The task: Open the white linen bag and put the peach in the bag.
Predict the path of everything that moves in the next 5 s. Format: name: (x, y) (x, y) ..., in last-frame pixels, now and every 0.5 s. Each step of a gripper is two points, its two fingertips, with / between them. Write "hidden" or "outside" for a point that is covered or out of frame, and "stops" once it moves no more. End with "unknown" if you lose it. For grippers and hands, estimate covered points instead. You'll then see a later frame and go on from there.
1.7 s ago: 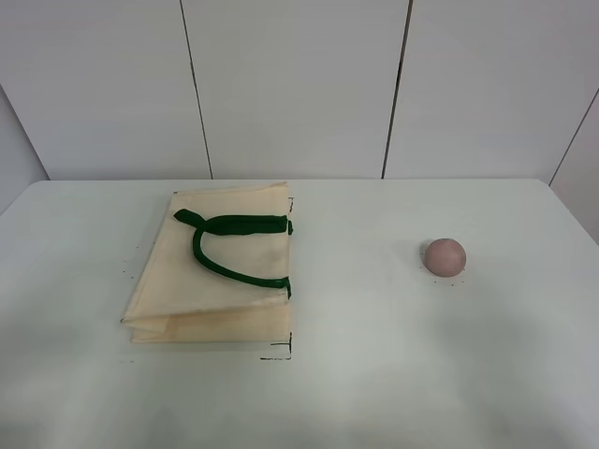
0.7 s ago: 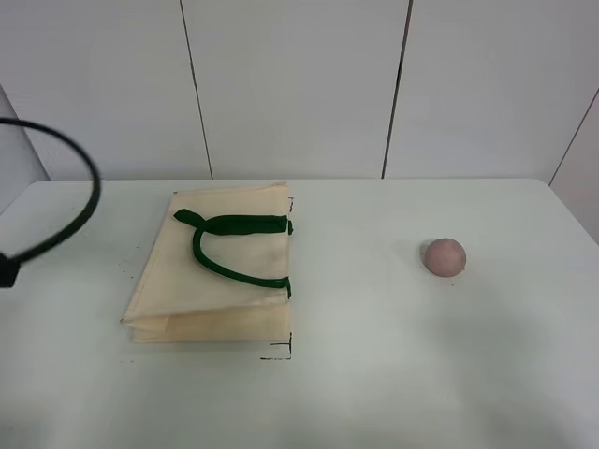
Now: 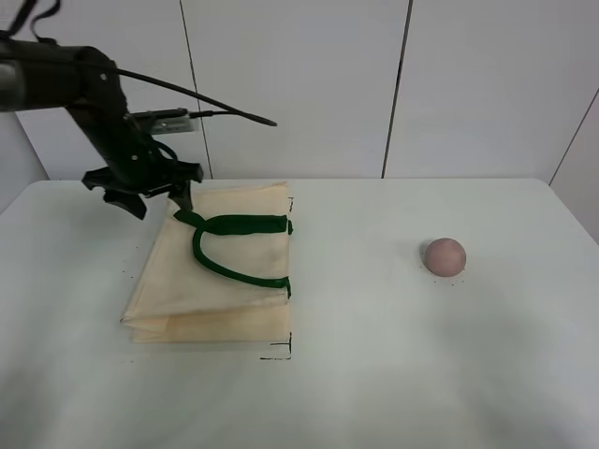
white linen bag with green handles: (217, 266) (217, 266) (217, 266) (217, 266) (216, 264) (214, 254) (223, 240) (231, 236) stops
left gripper: (141, 219)/(189, 211) (162, 240)/(206, 235) (183, 260)/(224, 258) (202, 265)/(215, 264) (201, 202)/(207, 200) (199, 118)/(204, 116) (197, 71)/(202, 69) (196, 65)/(200, 63) stops
right gripper: outside outside outside outside outside outside outside outside (437, 233)/(495, 226) (423, 256)/(476, 249) (431, 259)/(459, 251)

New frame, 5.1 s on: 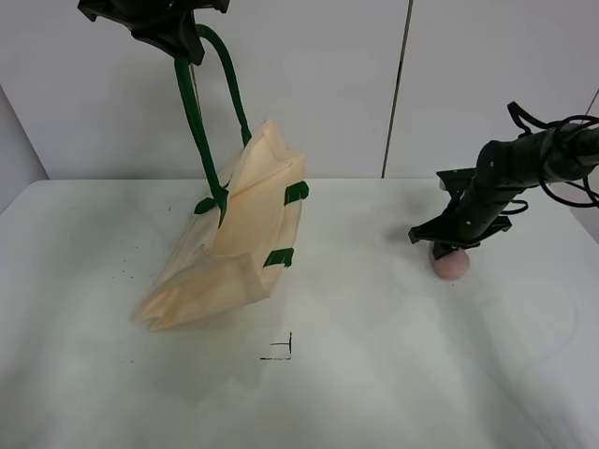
pink peach: (449, 259) (408, 176) (313, 172) (271, 197) (250, 224) (232, 241) (226, 242) stops
right gripper: (435, 259)/(455, 251) (394, 173)/(411, 166) (299, 168)/(312, 162) (240, 194)/(273, 186) (282, 212)/(329, 200) (363, 216)/(419, 205) (440, 215)/(502, 211) (476, 231)/(547, 227) outside outside outside

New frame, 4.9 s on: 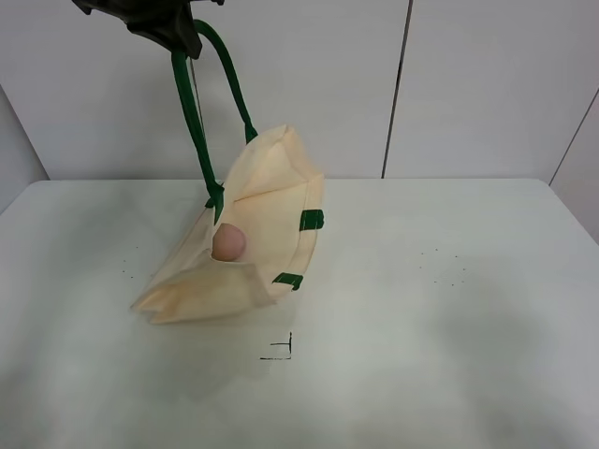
white linen bag with green handles: (241, 236) (243, 253) (244, 267) stops
left gripper: (194, 60)/(198, 58) (216, 144)/(228, 143) (225, 206)/(247, 205) (182, 198)/(219, 200) (121, 195)/(158, 195) outside outside outside outside outside outside

